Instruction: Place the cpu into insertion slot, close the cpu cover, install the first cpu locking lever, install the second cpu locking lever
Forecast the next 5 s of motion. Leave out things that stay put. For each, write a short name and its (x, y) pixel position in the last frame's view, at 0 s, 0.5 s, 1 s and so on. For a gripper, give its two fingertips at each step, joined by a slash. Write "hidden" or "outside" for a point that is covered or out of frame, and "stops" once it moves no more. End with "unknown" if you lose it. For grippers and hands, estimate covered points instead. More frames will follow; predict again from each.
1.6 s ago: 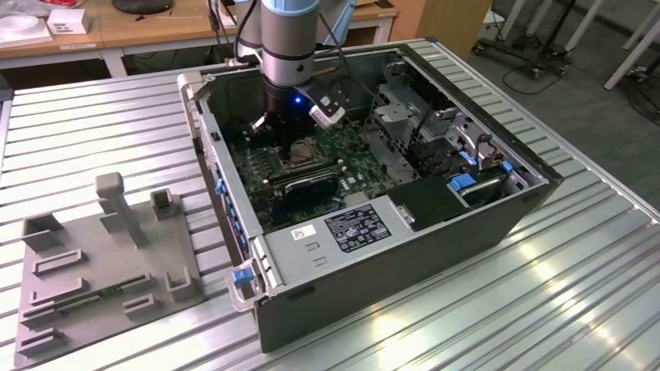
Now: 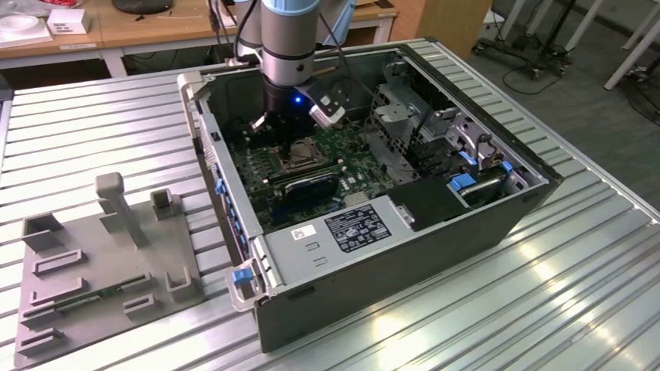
gripper: (286, 157)/(286, 157) (286, 155)/(286, 155) (286, 152)/(286, 152) (286, 150)/(286, 150) (286, 147)/(286, 147) (286, 146)/(286, 146) (287, 146)/(286, 146) (289, 145)/(289, 145) (294, 144)/(294, 144) (300, 142)/(300, 142) (301, 140)/(301, 140)

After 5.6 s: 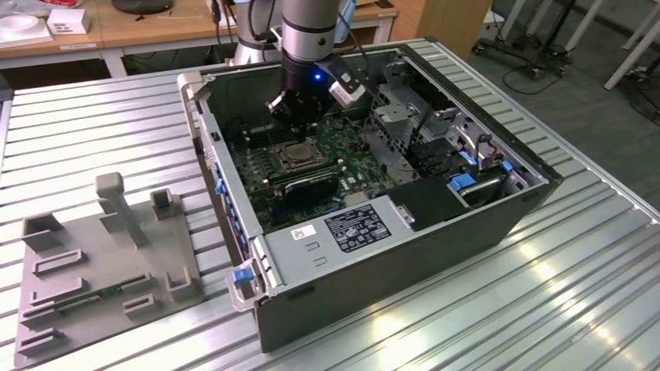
gripper: (301, 140)/(301, 140) (300, 140)/(300, 140) (295, 141)/(295, 141) (288, 143)/(288, 143) (280, 146)/(280, 146) (275, 147)/(275, 147) (271, 148)/(271, 148) (270, 147)/(269, 147) (268, 143)/(268, 143) stops

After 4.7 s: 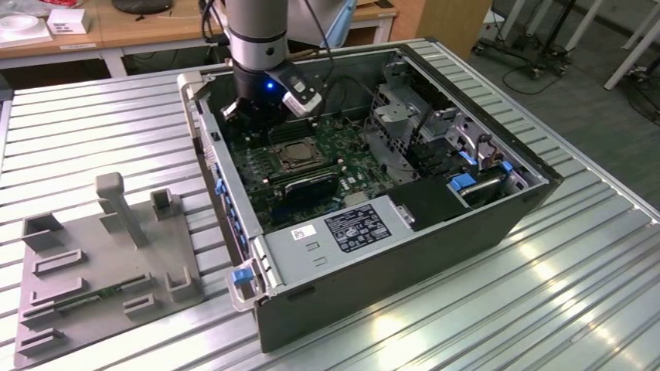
gripper: (264, 144)/(264, 144) (264, 143)/(264, 143) (264, 138)/(264, 138) (264, 133)/(263, 134) (262, 130)/(262, 130) (260, 130)/(260, 130) (259, 130)/(259, 130) (258, 128)/(258, 128) (258, 127)/(258, 127) (263, 126)/(263, 126) (270, 124)/(270, 125)

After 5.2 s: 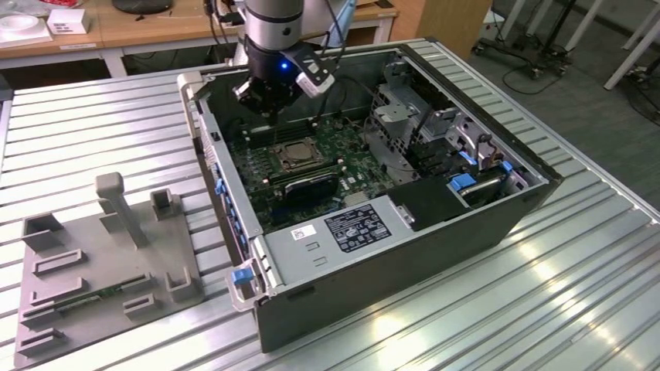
gripper: (273, 124)/(273, 124) (279, 123)/(279, 123) (279, 123)/(279, 123) (285, 122)/(285, 122) (289, 122)/(289, 123) stops

